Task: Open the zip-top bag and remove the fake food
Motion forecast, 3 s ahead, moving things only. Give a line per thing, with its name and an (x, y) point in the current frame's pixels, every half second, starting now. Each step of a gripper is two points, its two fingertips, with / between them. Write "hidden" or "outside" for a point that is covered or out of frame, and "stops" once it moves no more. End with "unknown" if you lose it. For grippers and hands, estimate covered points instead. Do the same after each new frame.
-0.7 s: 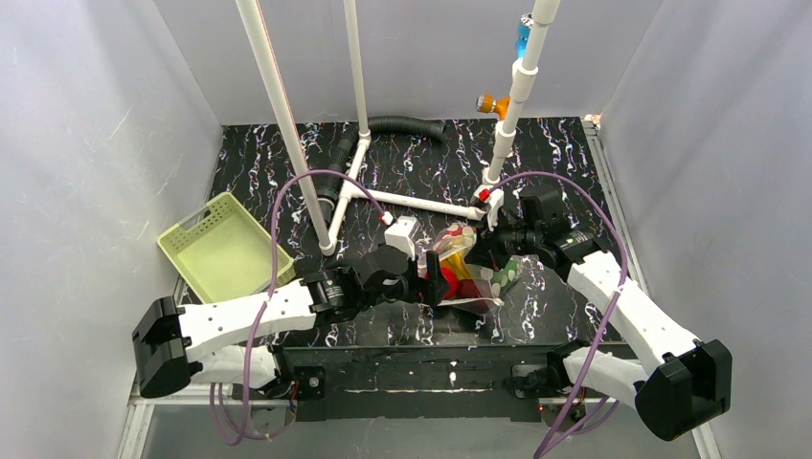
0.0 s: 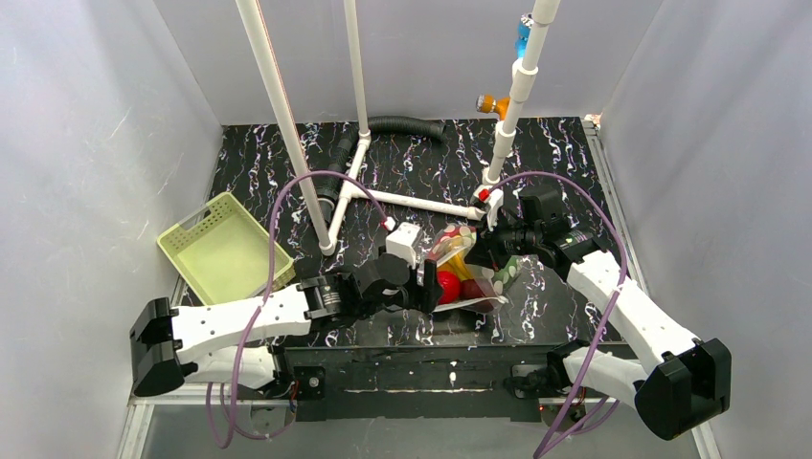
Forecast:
polka-dot zip-top bag with fake food: (471, 269) (472, 269) (474, 268) (476, 267) (482, 266) (487, 264) (488, 264)
robot's left gripper: (415, 279)/(442, 289) (437, 288)/(462, 305) (429, 276)/(458, 292) (430, 273)/(456, 288) stops

